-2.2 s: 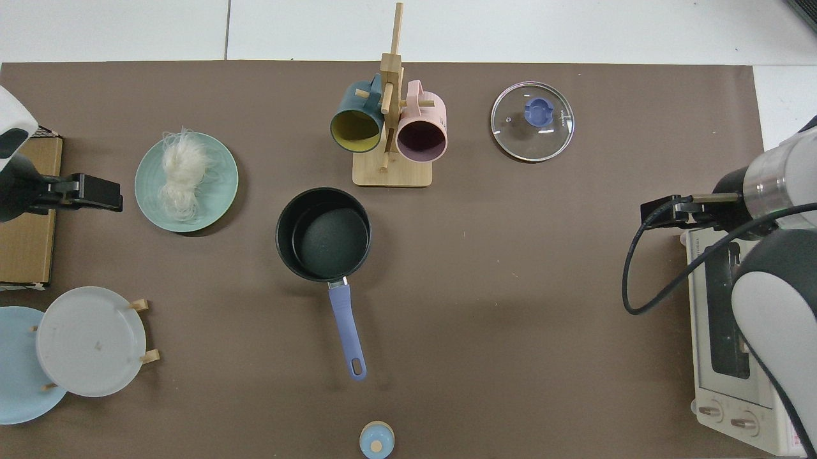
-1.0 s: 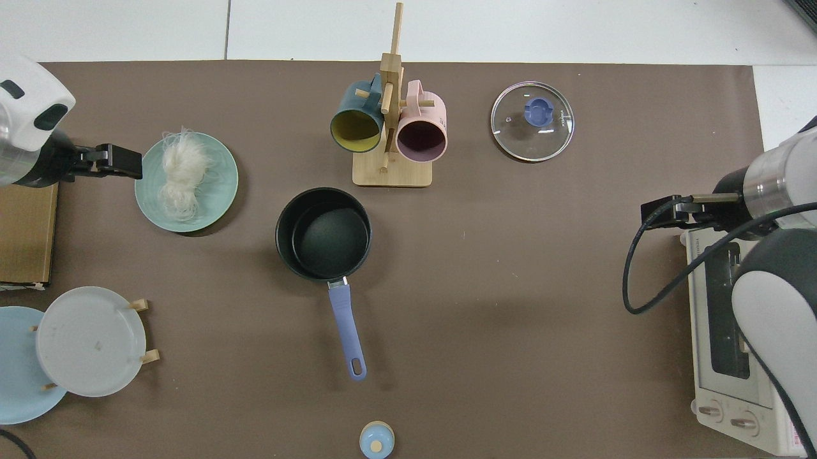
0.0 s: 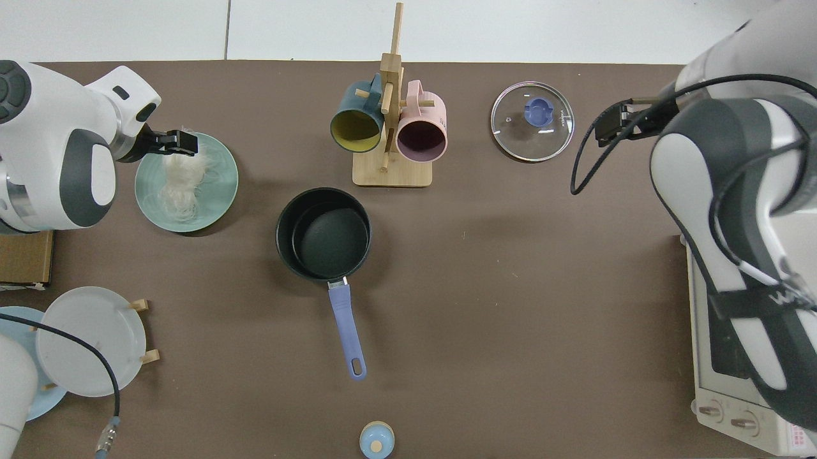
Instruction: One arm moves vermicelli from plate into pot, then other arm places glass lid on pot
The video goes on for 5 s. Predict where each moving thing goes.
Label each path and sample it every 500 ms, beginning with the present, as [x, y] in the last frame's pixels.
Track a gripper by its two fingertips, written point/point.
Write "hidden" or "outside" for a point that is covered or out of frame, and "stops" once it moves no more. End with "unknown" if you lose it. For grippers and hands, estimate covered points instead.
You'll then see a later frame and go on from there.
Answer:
white vermicelli bundle: [184, 175] [184, 175] [184, 175] [184, 174] [186, 171] [212, 176] [295, 218] [317, 235] [322, 240] stops
glass lid with blue knob: [532, 121] [532, 121] [532, 121] [532, 121] [532, 121] [532, 120] [534, 114] [553, 123] [592, 183] [580, 249] [502, 261]
robot's left gripper: [192, 151]/[142, 153] [207, 168]/[160, 169] [219, 178]/[174, 179] [205, 177]/[184, 178] [195, 164]/[173, 163] [257, 186]/[234, 187] [321, 214]/[300, 217] [335, 235]/[314, 236] [343, 229]/[297, 235] [280, 206]/[227, 209] [162, 190]/[103, 189]
robot's right gripper: [657, 135]/[599, 135] [600, 115]/[554, 115] [565, 114]/[522, 114] [567, 108]/[524, 108] [559, 114]/[517, 114] [549, 114]/[522, 114] [554, 104]/[526, 105] [587, 129]/[554, 129] [638, 199]/[600, 200] [617, 242]/[579, 245] [477, 246]/[438, 254]

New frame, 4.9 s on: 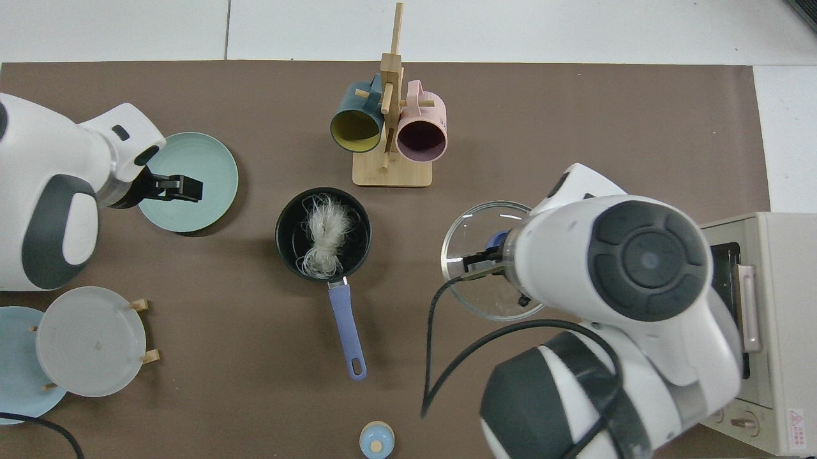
glass lid with blue knob: [502, 261] hidden [341, 233] [327, 226] stops
robot's left gripper: [175, 193]/[118, 192] [115, 201]/[48, 202] [114, 206]/[46, 209] stops
robot's right gripper: [500, 251]/[462, 258] [380, 231]/[345, 237] [337, 225]/[306, 232] [333, 217]/[301, 225] [336, 218]/[306, 228] [337, 220]/[307, 230] [337, 221]/[307, 231] [335, 220]/[305, 231] [335, 218]/[305, 229] [338, 216]/[303, 230] [343, 214]/[296, 231]

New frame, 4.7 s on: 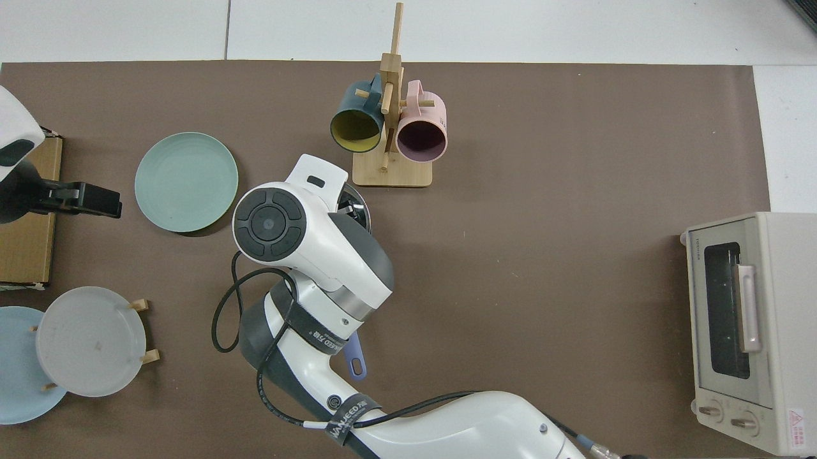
robot's right gripper: [343, 214]/[296, 232] [341, 201]/[297, 217] [329, 176]/[306, 183] [311, 171]/[310, 171] [310, 170]/[309, 171] [311, 175]/[310, 175] [312, 179]/[311, 179] [312, 183]/[311, 183] [364, 161]/[336, 168] [553, 192]/[489, 193] [675, 231]/[612, 221]

